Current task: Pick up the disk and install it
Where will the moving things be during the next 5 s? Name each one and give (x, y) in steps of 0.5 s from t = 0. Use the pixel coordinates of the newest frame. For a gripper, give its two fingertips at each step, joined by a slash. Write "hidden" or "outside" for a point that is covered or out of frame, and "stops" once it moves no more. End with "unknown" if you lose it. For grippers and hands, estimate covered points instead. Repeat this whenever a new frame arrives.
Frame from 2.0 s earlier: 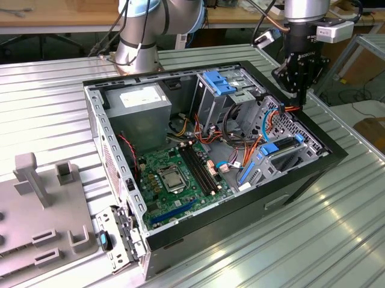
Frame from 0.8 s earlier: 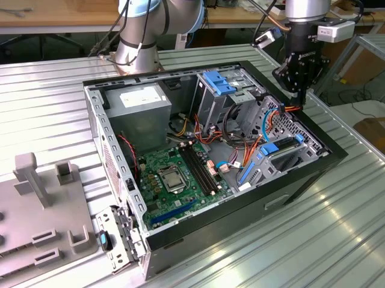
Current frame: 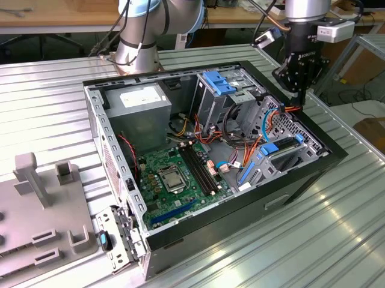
multicolored SATA power cable: (271, 121) (271, 119) (272, 118) (272, 116) (269, 114) (268, 113) stops
gripper: (297, 103)/(300, 102) (297, 103)/(299, 102) (302, 97)/(304, 96) (299, 93)/(301, 93) (294, 92)/(297, 91) (294, 92)/(297, 91) (294, 93)/(297, 92) (294, 93)/(296, 93) (293, 94)/(296, 94) stops

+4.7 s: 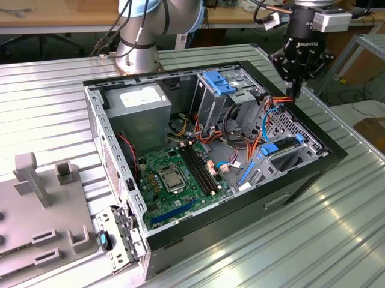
multicolored SATA power cable: (266, 114) (266, 114) (265, 115) (265, 115) (266, 116) (266, 117) (266, 118) (267, 119) (268, 119) (269, 122) (271, 123)
gripper: (292, 95)/(295, 95) (291, 96)/(294, 96) (289, 96)/(292, 97) (285, 95)/(288, 96) (286, 97)/(289, 98) (289, 100)/(292, 101) (292, 103)/(295, 103) (294, 105)/(297, 106) (293, 105)/(297, 106) (296, 108)/(299, 108) (299, 112)/(303, 113)

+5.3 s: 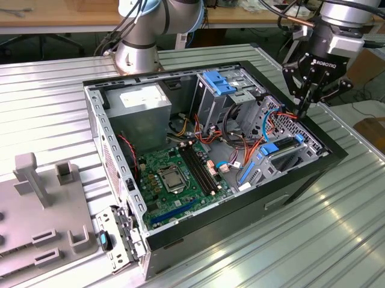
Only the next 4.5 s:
gripper: (299, 113)/(302, 113) (297, 114)/(300, 115) (295, 115)/(298, 116) (294, 115)/(296, 117) (292, 116)/(295, 117) (291, 116)/(294, 118) stops

